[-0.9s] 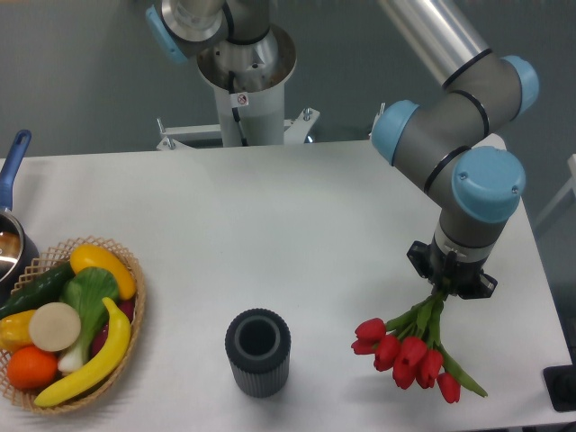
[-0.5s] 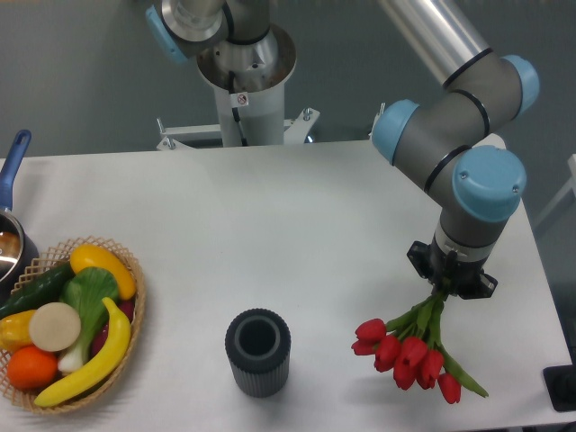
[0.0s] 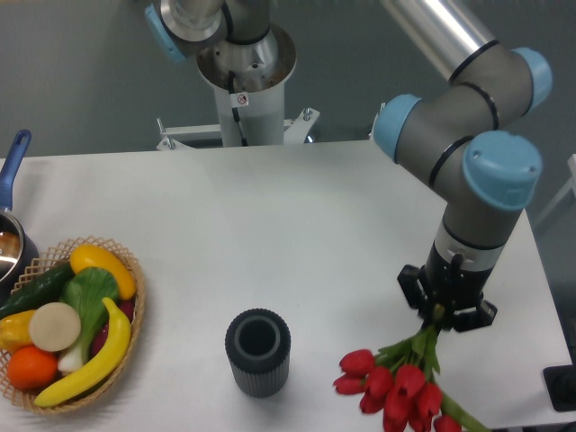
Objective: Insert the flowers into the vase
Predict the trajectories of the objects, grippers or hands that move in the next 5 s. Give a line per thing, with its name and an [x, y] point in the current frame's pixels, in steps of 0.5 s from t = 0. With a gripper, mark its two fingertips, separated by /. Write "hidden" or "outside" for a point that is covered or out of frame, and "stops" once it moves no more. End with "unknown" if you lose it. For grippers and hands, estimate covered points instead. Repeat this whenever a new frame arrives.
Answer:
red tulip bouquet: [403, 379] [370, 382] [344, 355] [298, 328] [276, 320] [257, 320] [240, 316] [238, 316] [253, 323] [256, 335] [264, 337]
gripper: [431, 332]/[431, 332] [375, 367]/[375, 367] [327, 365]/[324, 362] [274, 344]/[272, 341] [261, 343]/[257, 338] [253, 345]/[248, 338] [238, 341]/[233, 335] [235, 338]/[230, 331] [256, 343]/[248, 332] [271, 355]/[245, 321] [277, 355]/[246, 316]

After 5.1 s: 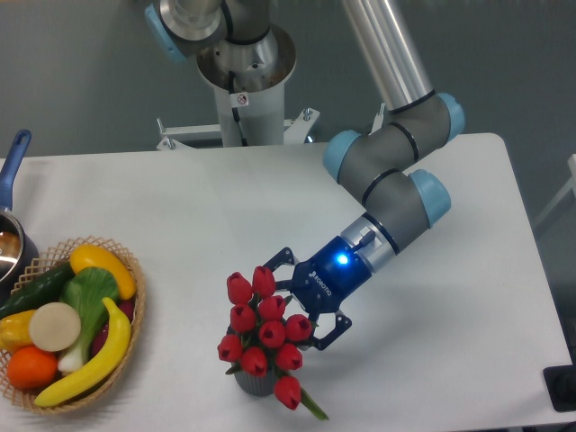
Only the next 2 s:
gripper: [281, 355]/[248, 313] [322, 327]/[280, 285] [383, 311]/[335, 273] [427, 287]/[376, 260] [464, 263]/[414, 243]

